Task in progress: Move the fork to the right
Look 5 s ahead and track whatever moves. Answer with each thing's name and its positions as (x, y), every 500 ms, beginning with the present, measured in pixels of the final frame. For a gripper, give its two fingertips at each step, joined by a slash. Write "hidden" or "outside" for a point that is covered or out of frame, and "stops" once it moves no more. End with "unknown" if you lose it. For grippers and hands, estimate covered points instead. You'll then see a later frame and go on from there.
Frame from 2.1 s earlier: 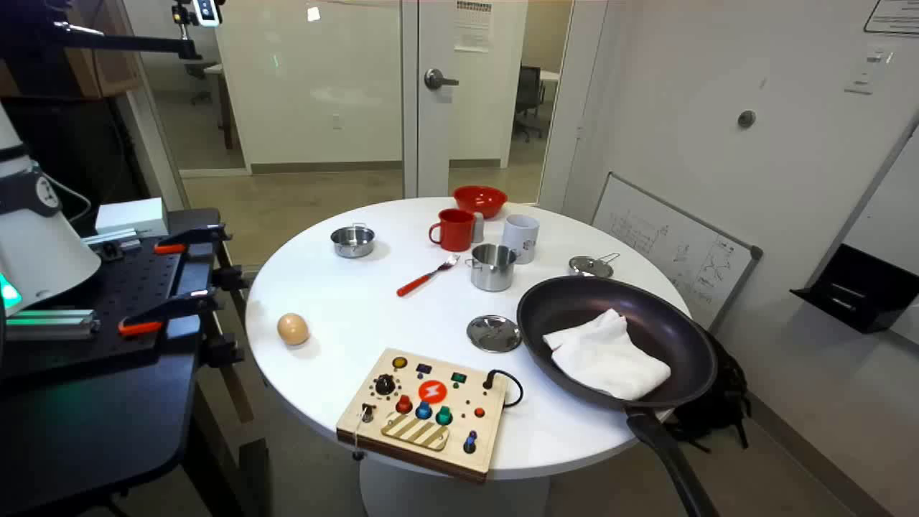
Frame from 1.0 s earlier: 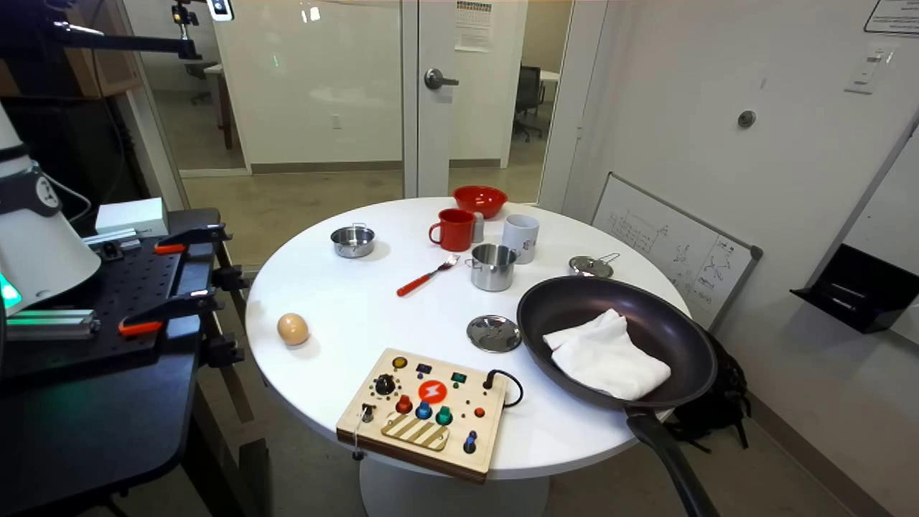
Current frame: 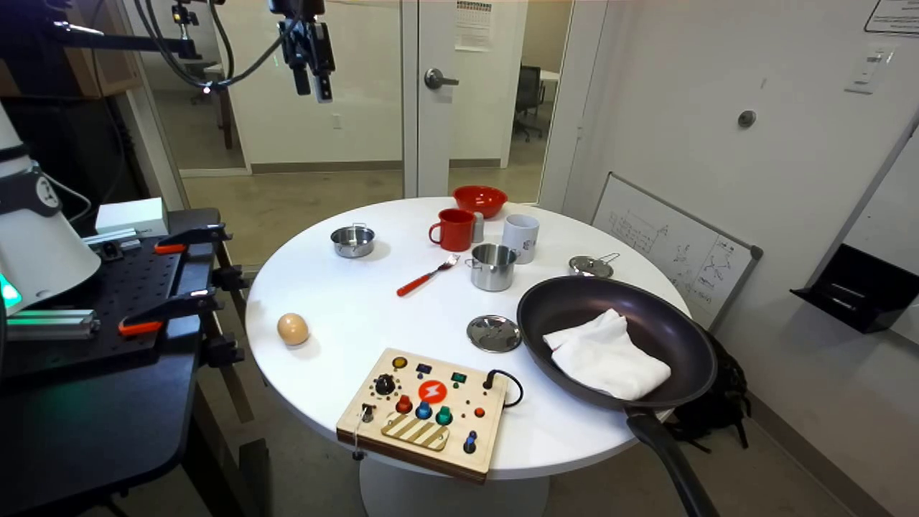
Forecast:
gripper: (328, 102)/(307, 95) (363, 169)/(346, 155) (378, 176)/(361, 161) (401, 195)/(384, 178) (403, 233)/(387, 213) (403, 242)/(389, 222) (403, 237)/(390, 217) (415, 254)/(400, 233) (418, 278)/(401, 257) (418, 288)/(401, 268) (420, 291)/(402, 271)

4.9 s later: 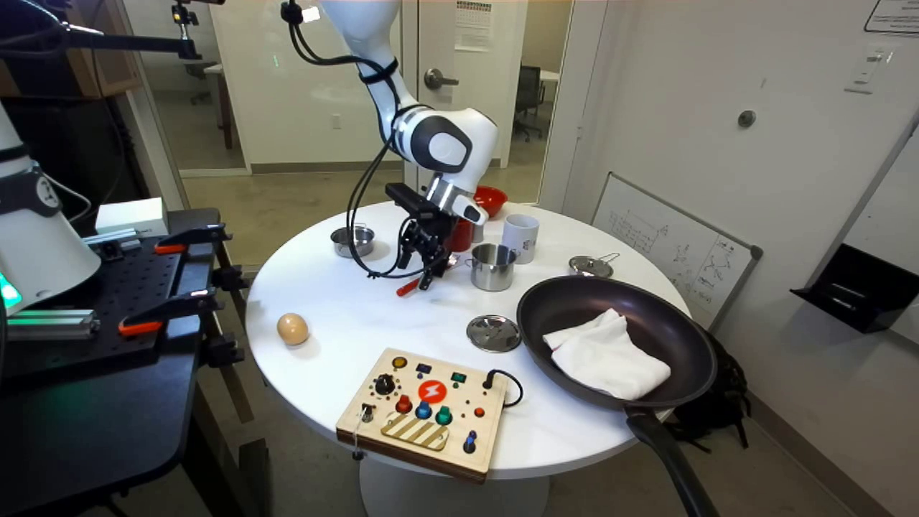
fork with red handle: (428, 276) (428, 276) (428, 276) (429, 277) (429, 277) (428, 277) (418, 269) (408, 261) (414, 266) (426, 276) (435, 284)
gripper: (420, 290)/(402, 270) (422, 296)/(403, 276) (422, 296)/(406, 279) (419, 293)/(410, 283) (416, 291)/(412, 287) (416, 291)/(412, 287) (408, 279)/(403, 276) (398, 267)/(391, 265) (411, 278)/(402, 277) (434, 288)/(424, 288) (450, 293)/(442, 295)

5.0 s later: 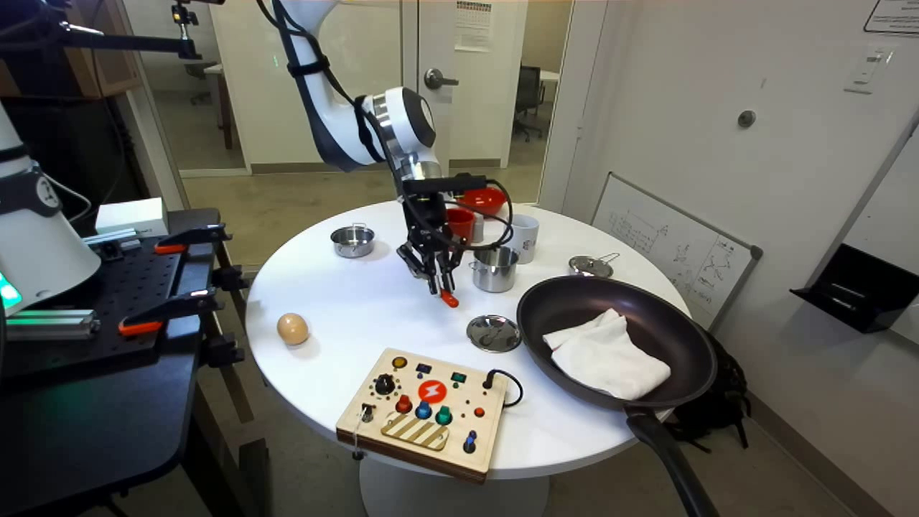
fork with red handle: (435, 284) (431, 275) (419, 243) (406, 218) (407, 214) (414, 222) (419, 243) (419, 253) (419, 274) (425, 297) (434, 308)
gripper: (450, 293)/(442, 295) (450, 281)/(440, 283) (433, 239)/(423, 242) (417, 207)/(405, 208) (416, 196)/(404, 198) (423, 207)/(411, 210) (428, 228)/(416, 230) (427, 241)/(416, 242) (427, 269)/(415, 269) (436, 295)/(425, 293) (452, 309)/(442, 307)

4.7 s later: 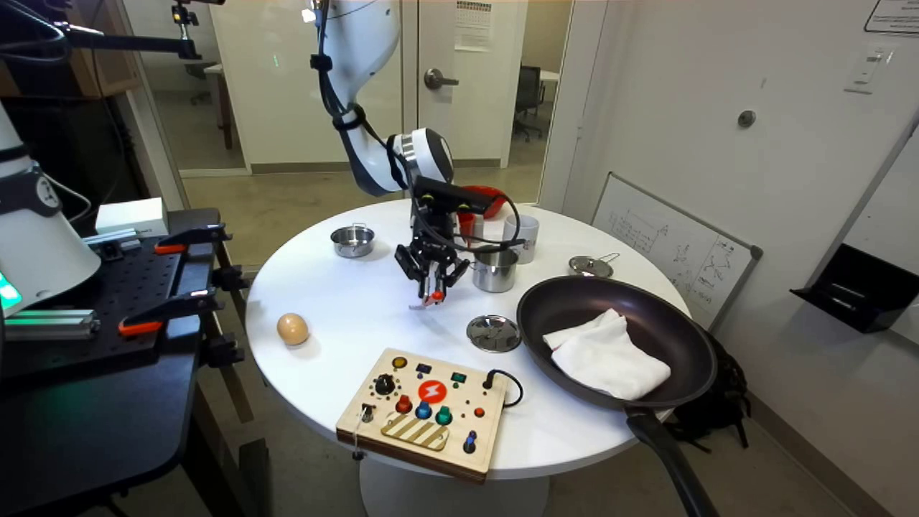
fork with red handle: (428, 302) (440, 314) (443, 317) (445, 320) (447, 327) (449, 340) stops
gripper: (441, 301)/(430, 299) (458, 314)/(448, 312) (468, 318)/(459, 317) (470, 320)/(462, 319) (470, 320)/(462, 319) (480, 319)/(451, 313) (490, 305)/(444, 300) (458, 269)/(404, 263) (416, 238)/(364, 224) (375, 223)/(334, 198) (351, 201)/(324, 169)

